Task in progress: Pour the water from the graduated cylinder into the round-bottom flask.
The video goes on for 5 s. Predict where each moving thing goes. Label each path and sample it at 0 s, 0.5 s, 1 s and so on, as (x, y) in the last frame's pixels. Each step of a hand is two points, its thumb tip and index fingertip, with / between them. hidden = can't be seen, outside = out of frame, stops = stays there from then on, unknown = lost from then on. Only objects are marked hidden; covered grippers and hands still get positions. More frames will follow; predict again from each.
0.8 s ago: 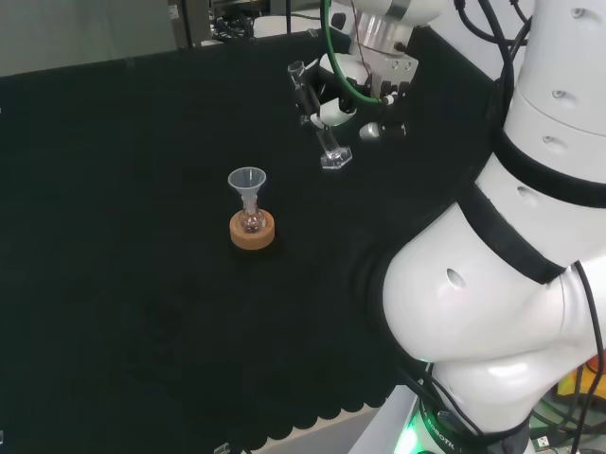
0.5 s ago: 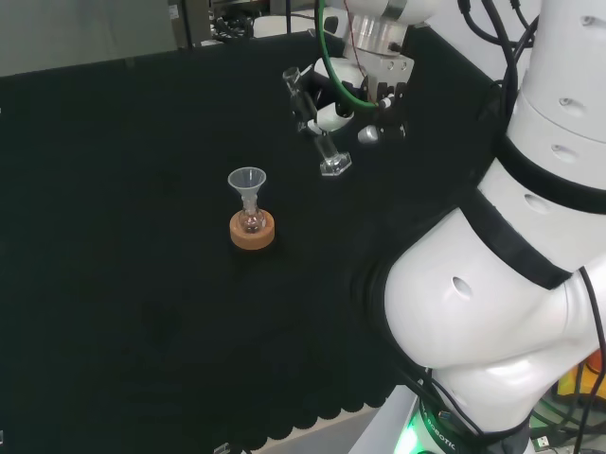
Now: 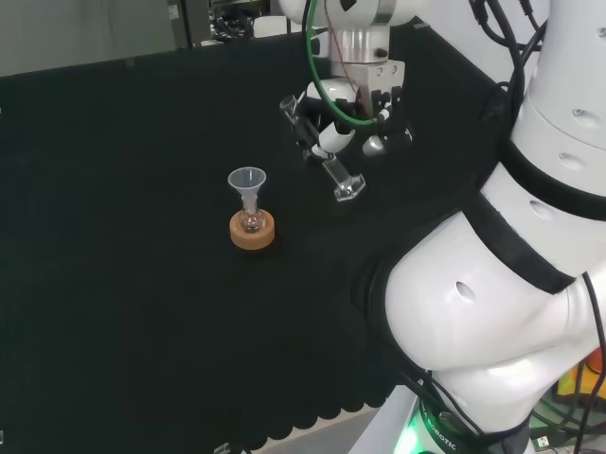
clear graduated cylinder: (319, 146) (321, 167) (318, 170) (313, 180) stops
white five-fingered robot hand: (308, 154)/(299, 130) (312, 175)/(298, 154) (311, 181)/(294, 160) (306, 188)/(286, 171) (306, 189)/(285, 172) (308, 192)/(286, 174) (308, 194)/(285, 176) stops

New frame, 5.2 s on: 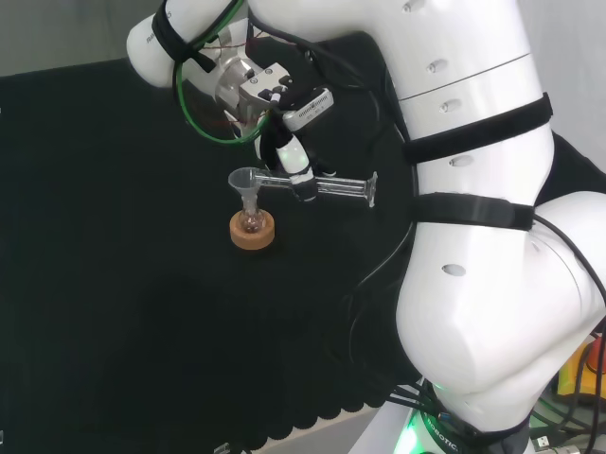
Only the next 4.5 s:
clear graduated cylinder: (313, 184) (315, 181) (316, 179) (315, 176) (313, 171) (314, 169) (314, 170) (312, 173) (313, 168) (317, 159)
white five-fingered robot hand: (307, 195)/(282, 177) (309, 193)/(283, 175) (309, 190)/(284, 173) (307, 187)/(283, 171) (305, 183)/(280, 167) (306, 182)/(281, 166) (307, 183)/(281, 166) (304, 184)/(279, 168) (306, 180)/(282, 162) (309, 169)/(288, 151)

